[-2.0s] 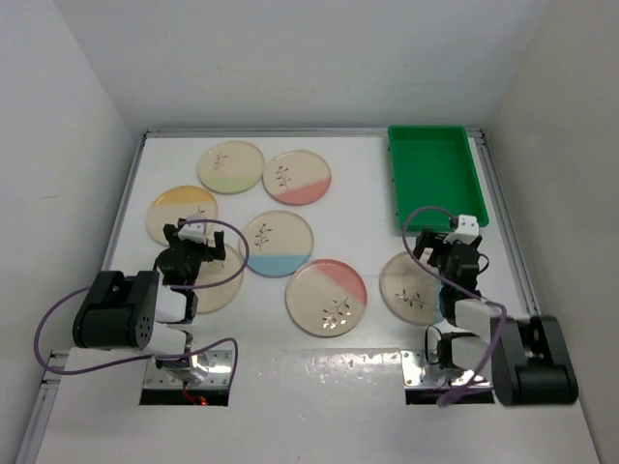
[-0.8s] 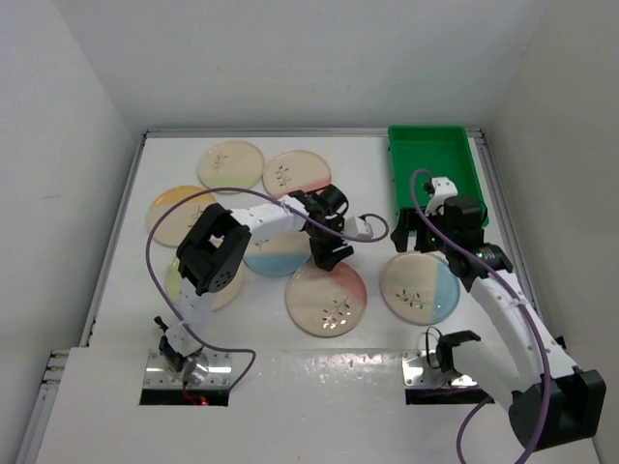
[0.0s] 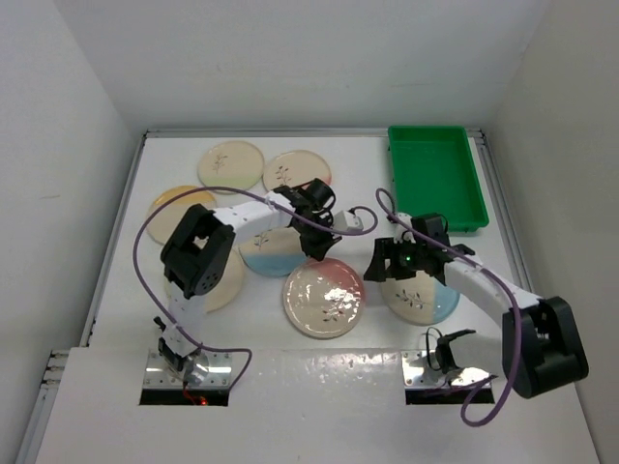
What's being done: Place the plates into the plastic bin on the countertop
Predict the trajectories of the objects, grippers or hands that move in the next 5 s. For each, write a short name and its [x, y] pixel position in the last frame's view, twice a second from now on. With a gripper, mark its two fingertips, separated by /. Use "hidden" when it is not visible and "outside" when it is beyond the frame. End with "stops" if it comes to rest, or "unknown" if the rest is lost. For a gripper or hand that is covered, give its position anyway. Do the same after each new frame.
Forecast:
pink and cream plate: [324, 298] [325, 293] [339, 272] [380, 224] [422, 176] [430, 173] stops
blue and cream plate: [277, 244] [277, 244] [277, 244] [277, 244] [277, 244] [277, 244] [279, 245] [284, 246] [291, 244] [328, 214] [419, 155]
robot's left gripper: [323, 260]/[323, 260] [321, 254]/[321, 254] [318, 210]/[328, 232] [253, 173]/[257, 176] [244, 205]/[254, 210] [247, 215]/[258, 220] [260, 222]/[260, 223] [267, 222]/[267, 222] [272, 214]/[272, 214] [264, 167]/[277, 176] [260, 170]/[275, 175]
robot's right gripper: [365, 276]/[383, 274] [348, 289]/[352, 288] [362, 255]/[364, 255] [424, 172]/[425, 174] [439, 173]/[440, 176] [436, 183]/[439, 197] [426, 155]/[444, 171] [319, 222]/[338, 221] [309, 230]/[309, 230] [337, 196]/[338, 197] [438, 180]/[439, 182]

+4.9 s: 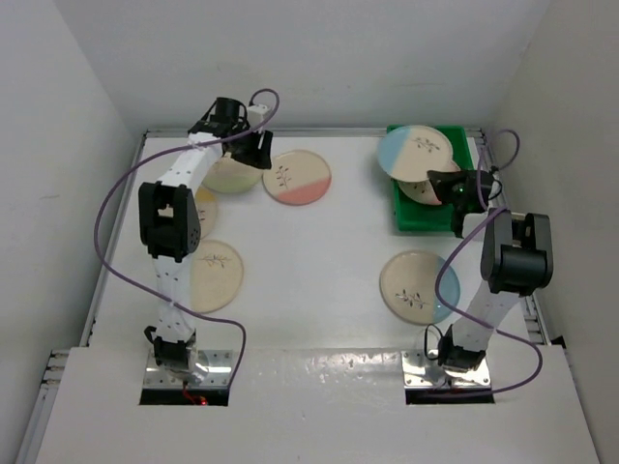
blue and cream plate: [415, 153] [430, 159] [430, 166] [429, 172] stops
pink and cream plate: [297, 177] [297, 177] [297, 177] [298, 177] [304, 183] [309, 227] [309, 237] [307, 250] [297, 252] [304, 207] [395, 164]
robot's left gripper: [257, 161]/[272, 166] [268, 174]/[283, 180] [267, 184]/[282, 189] [267, 185]/[282, 190] [274, 186]/[278, 188] [299, 200]/[302, 207] [296, 210]/[296, 210] [296, 222]/[296, 222] [297, 219]/[297, 219] [280, 177]/[289, 188] [203, 154]/[221, 155]
robot's right gripper: [429, 172]/[429, 174] [444, 180]/[444, 183] [445, 178]/[446, 185] [444, 181]/[451, 196] [417, 158]/[433, 167] [396, 160]/[416, 164] [361, 184]/[382, 183] [332, 224]/[347, 225] [325, 242]/[326, 242] [329, 219]/[330, 219] [422, 159]/[422, 161]

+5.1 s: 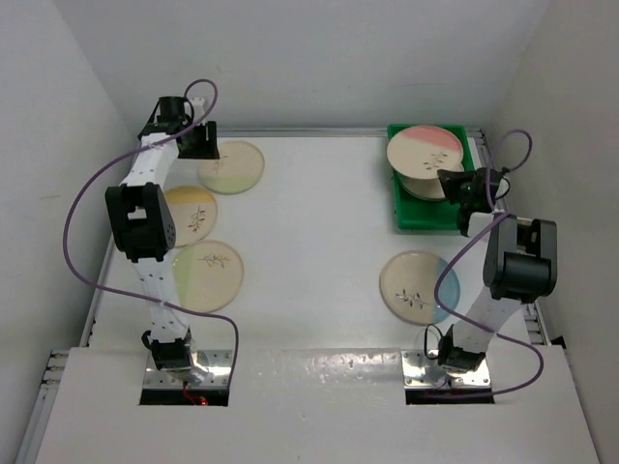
pink and cream plate: [425, 152] [436, 168] [431, 169] stops
green and cream plate: [231, 166] [231, 166] [231, 166] [231, 166] [261, 185] [293, 215] [298, 224] [300, 224] [339, 179] [437, 162] [433, 164]
robot's left gripper: [201, 156]/[220, 156] [200, 158]/[219, 159] [198, 167]/[216, 167] [191, 167]/[208, 167] [226, 171]/[226, 171] [279, 199]/[281, 201] [283, 202]/[283, 202] [284, 198]/[284, 198] [241, 148]/[257, 155] [153, 181]/[176, 178] [140, 205]/[163, 201]
robot's right gripper: [440, 171]/[440, 173] [450, 185]/[451, 187] [443, 180]/[448, 194] [431, 172]/[446, 183] [396, 162]/[414, 167] [364, 181]/[383, 182] [337, 214]/[353, 216] [322, 228]/[323, 228] [360, 182]/[361, 183] [446, 182]/[447, 185] [443, 173]/[447, 187]

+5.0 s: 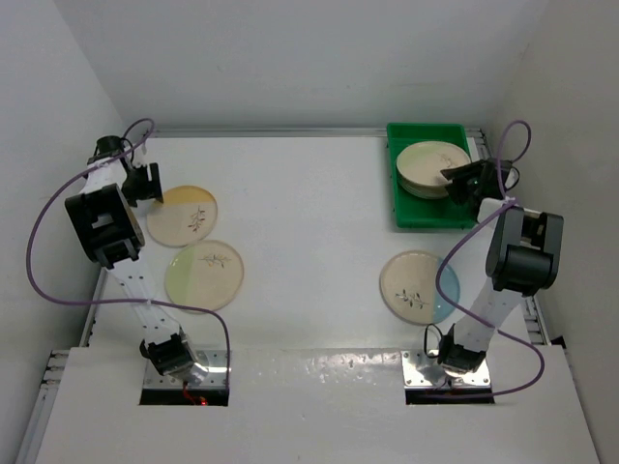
yellow and cream plate: [182, 216] [182, 216] [192, 215] [249, 221] [286, 226] [292, 232] [395, 152] [429, 158] [431, 164] stops
green and cream plate: [204, 276] [204, 277] [205, 278] [206, 280] [207, 280] [207, 280] [207, 280] [207, 280] [207, 280] [209, 279] [236, 258]
robot's left gripper: [140, 205]/[163, 200] [144, 210]/[164, 207] [165, 205]/[165, 205] [244, 198]/[244, 198] [270, 197]/[270, 197] [271, 186]/[272, 187] [210, 178]/[221, 184] [198, 229]/[210, 238] [189, 241]/[201, 251] [191, 255]/[191, 255] [222, 227]/[222, 227]
robot's right gripper: [443, 173]/[447, 185] [438, 184]/[450, 196] [385, 166]/[402, 171] [315, 205]/[329, 204] [310, 212]/[321, 215] [318, 225]/[319, 226] [409, 154]/[410, 156] [449, 178]/[450, 180] [445, 178]/[453, 192] [419, 164]/[436, 173] [288, 230]/[301, 225]

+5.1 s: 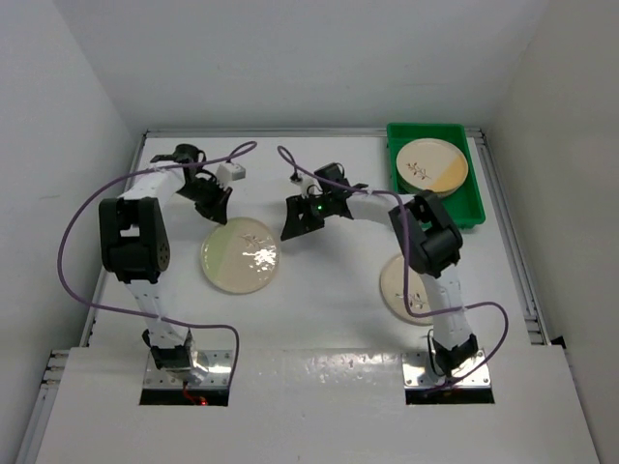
green and cream plate: [240, 255] [248, 245] [289, 196] [398, 166] [433, 162] stops
blue and cream plate: [420, 287] [420, 287] [420, 287] [420, 287] [420, 287] [420, 287] [417, 288] [379, 303] [374, 306] [373, 308] [366, 307]
robot's left gripper: [226, 223]/[226, 223] [235, 217]/[235, 217] [206, 170]/[224, 181] [210, 173]/[228, 184] [216, 176]/[233, 188] [241, 182]/[257, 196] [240, 182]/[256, 196] [238, 183]/[253, 197] [319, 227]/[325, 247] [351, 258]/[358, 277] [358, 274]/[358, 274]
robot's right gripper: [284, 236]/[297, 232] [274, 244]/[274, 244] [322, 183]/[323, 184] [449, 172]/[450, 174] [442, 182]/[445, 190] [470, 214]/[470, 214] [470, 282]/[471, 283] [378, 257]/[378, 257] [405, 236]/[418, 245] [423, 244]/[441, 253] [404, 258]/[430, 268]

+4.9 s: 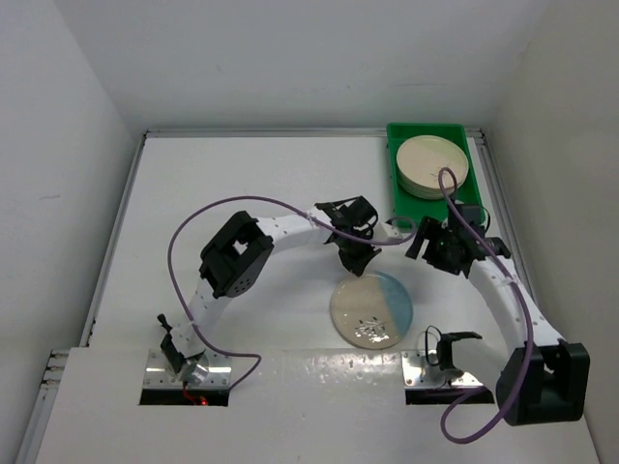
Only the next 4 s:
blue and cream plate: [371, 310] [343, 292] [333, 295] [367, 184] [427, 154] [434, 160] stops
robot's left gripper: [359, 275]/[359, 275] [330, 256]/[330, 256] [327, 252]/[327, 252] [272, 179]/[283, 189] [261, 193]/[271, 203] [259, 194]/[270, 203] [260, 193]/[271, 203] [249, 219]/[260, 229] [231, 252]/[243, 261]
robot's right gripper: [409, 254]/[435, 264] [368, 282]/[386, 288] [358, 289]/[359, 290] [388, 184]/[390, 186] [448, 165]/[449, 168] [442, 169]/[448, 183] [455, 169]/[476, 187] [427, 252]/[454, 274] [418, 277]/[443, 298]

